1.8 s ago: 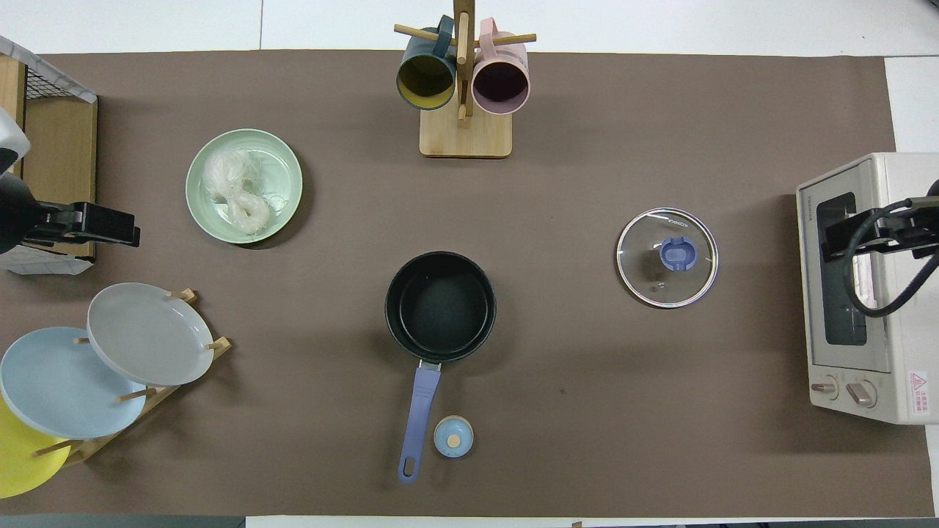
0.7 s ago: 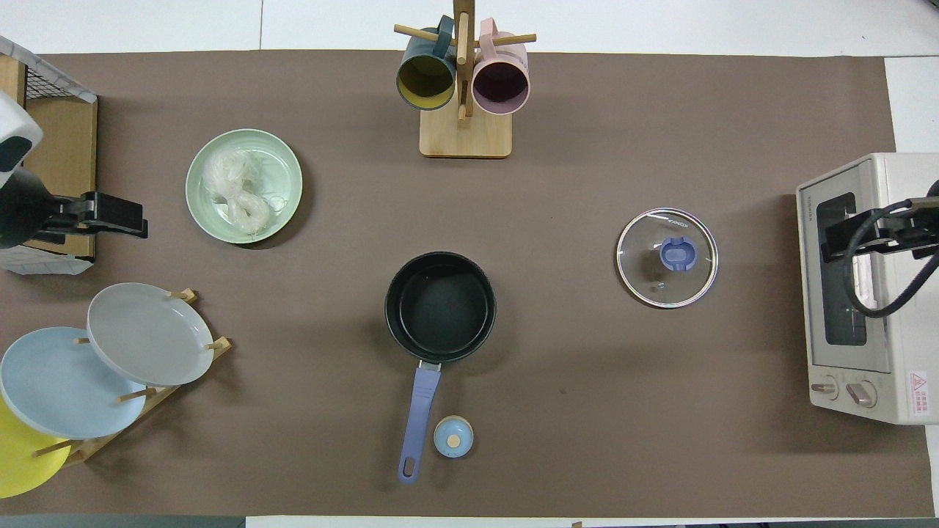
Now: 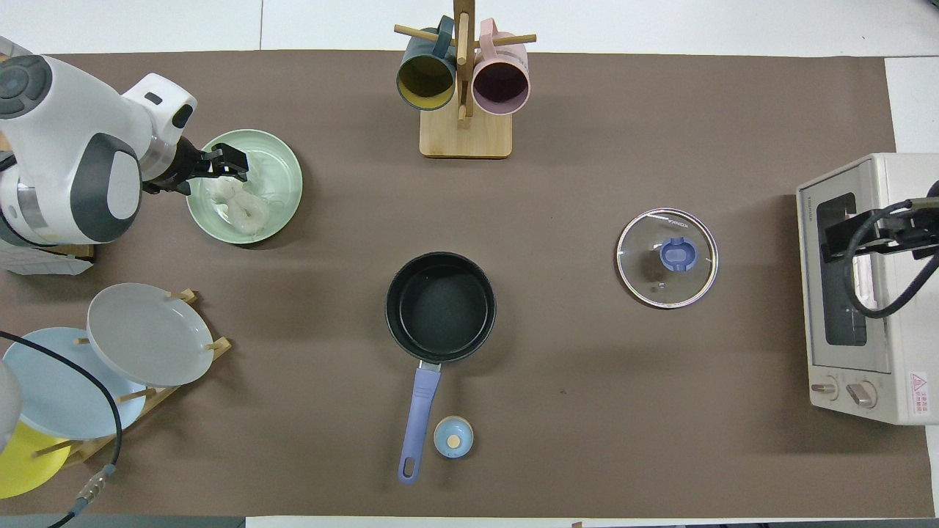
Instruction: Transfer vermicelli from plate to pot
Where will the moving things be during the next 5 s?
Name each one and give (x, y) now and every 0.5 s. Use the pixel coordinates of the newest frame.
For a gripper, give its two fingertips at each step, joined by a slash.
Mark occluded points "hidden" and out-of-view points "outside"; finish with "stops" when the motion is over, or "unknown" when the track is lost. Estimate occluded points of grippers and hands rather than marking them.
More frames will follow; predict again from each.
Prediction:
white vermicelli bundle: (236, 192) (236, 192) (238, 195) (237, 206) (279, 260) (358, 325) (434, 342) (451, 330) (448, 325) stops
robot's left gripper: (239, 173)/(187, 186) (245, 169)/(196, 181) (239, 176)/(211, 183) (237, 180)/(223, 183) (218, 208)/(203, 213) (355, 294)/(340, 299) (425, 308)/(412, 313) (439, 296)/(426, 301) (438, 293)/(426, 297) (435, 295)/(423, 298) (445, 299)/(399, 309)
robot's right gripper: (912, 249)/(829, 252) (912, 249)/(829, 252) (912, 249)/(829, 252) (912, 249)/(829, 252) (912, 249)/(829, 252) (912, 249)/(829, 252) (912, 249)/(829, 252) (875, 228)/(796, 235) (749, 208)/(688, 219) (709, 228)/(655, 237) (698, 243)/(646, 251)

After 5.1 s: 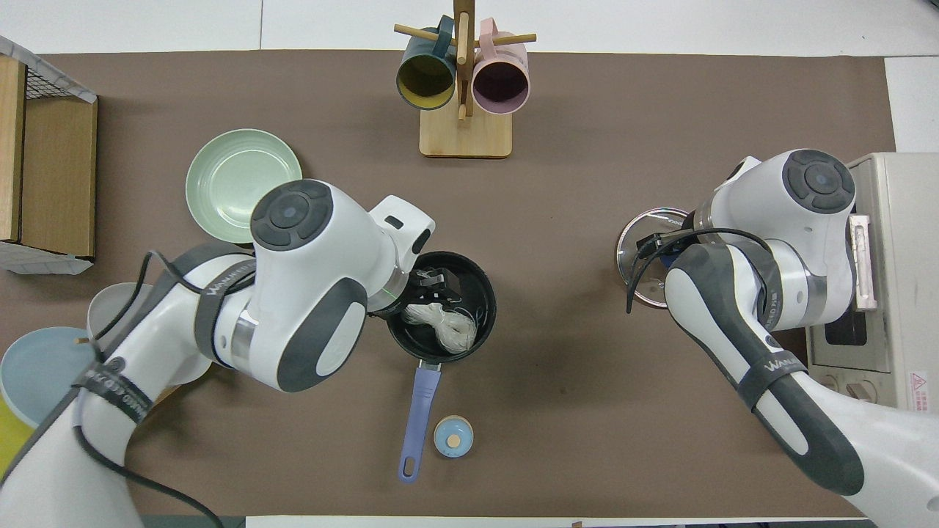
glass lid with blue knob: (668, 258) (668, 258) (663, 258) (660, 258) (605, 251) (533, 259) hidden hidden hidden hidden hidden
robot's left gripper: (442, 298)/(390, 309) (287, 259)/(211, 274) (187, 248)/(108, 254) (185, 246)/(104, 250) (198, 258)/(120, 262) (198, 255)/(121, 260) (196, 254)/(118, 259) (190, 253)/(112, 258) (187, 252)/(108, 257) (183, 242)/(104, 248) (181, 240)/(102, 246)
robot's right gripper: (697, 245)/(646, 252) (693, 250)/(644, 259) (688, 251)/(653, 259) (687, 250)/(652, 259) (659, 235)/(620, 245) (556, 261)/(513, 264) (478, 295)/(436, 296) (463, 297)/(422, 298) stops

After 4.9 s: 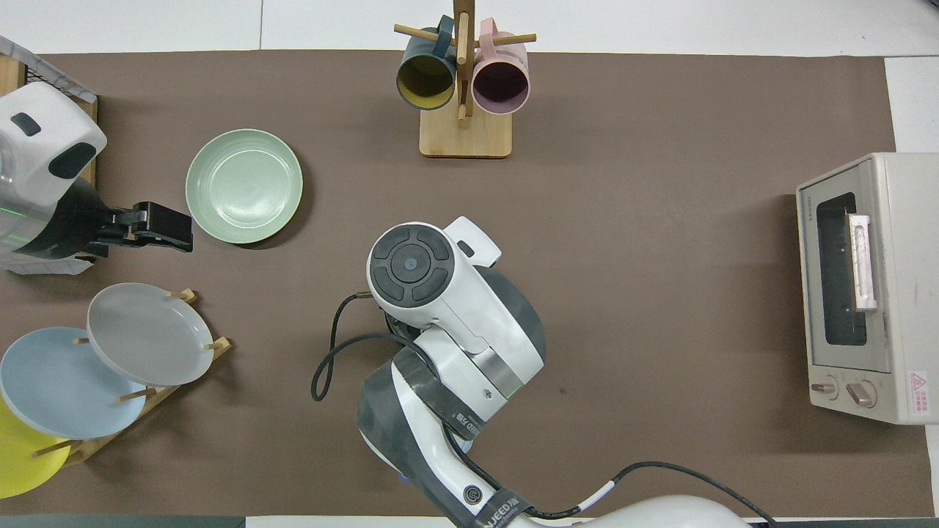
robot's right gripper: (460, 303)/(419, 303) (459, 305)/(418, 304) (458, 306)/(418, 305) (459, 306)/(419, 305) (481, 290)/(422, 288) (621, 241)/(553, 233) (803, 250)/(724, 246) (899, 243)/(817, 250) (927, 247)/(846, 249) (932, 244)/(852, 247) (912, 241)/(833, 245)

